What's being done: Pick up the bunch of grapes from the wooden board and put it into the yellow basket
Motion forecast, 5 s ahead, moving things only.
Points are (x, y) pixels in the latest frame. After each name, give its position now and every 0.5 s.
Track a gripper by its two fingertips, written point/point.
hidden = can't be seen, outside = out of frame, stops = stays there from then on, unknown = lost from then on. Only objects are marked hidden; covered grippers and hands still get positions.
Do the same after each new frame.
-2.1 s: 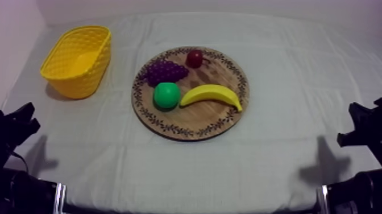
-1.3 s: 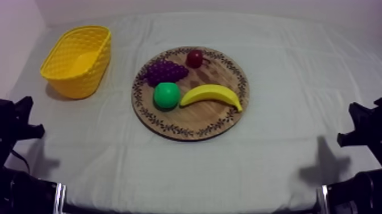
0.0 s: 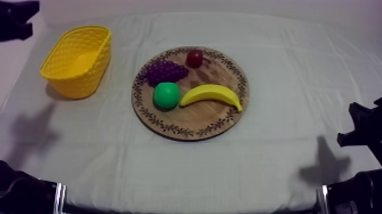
robot's left gripper: (38, 7)/(38, 7) outside outside outside (136, 26)/(136, 26) (141, 39)/(141, 39) (132, 33)/(142, 58) (129, 39)/(144, 76) (140, 46)/(156, 81) (153, 49)/(170, 79) (155, 59)/(170, 86)

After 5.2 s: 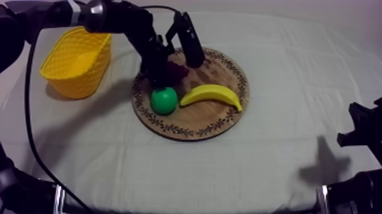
purple bunch of grapes: (166, 73) (167, 74) (166, 74) (164, 71) (159, 59) (148, 39) (119, 28) (77, 29) (65, 33) (70, 46) (75, 60)
robot's left gripper: (158, 61)/(173, 88) (159, 64)/(174, 90) (162, 68)/(172, 87) (159, 66)/(170, 85) (160, 52)/(172, 74) (153, 44)/(169, 69) (107, 21)/(129, 33) (64, 30)/(86, 34) (56, 40)/(78, 40) (66, 63)/(87, 64) (68, 70)/(89, 70)

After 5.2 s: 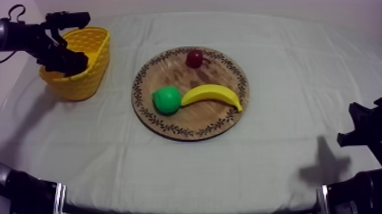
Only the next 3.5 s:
robot's left gripper: (66, 71)/(90, 71) (62, 66)/(89, 65) (48, 54)/(67, 51) (24, 74)/(37, 70) (15, 93)/(21, 92) (19, 94)/(19, 94) (32, 100)/(32, 100) (32, 102)/(37, 103)

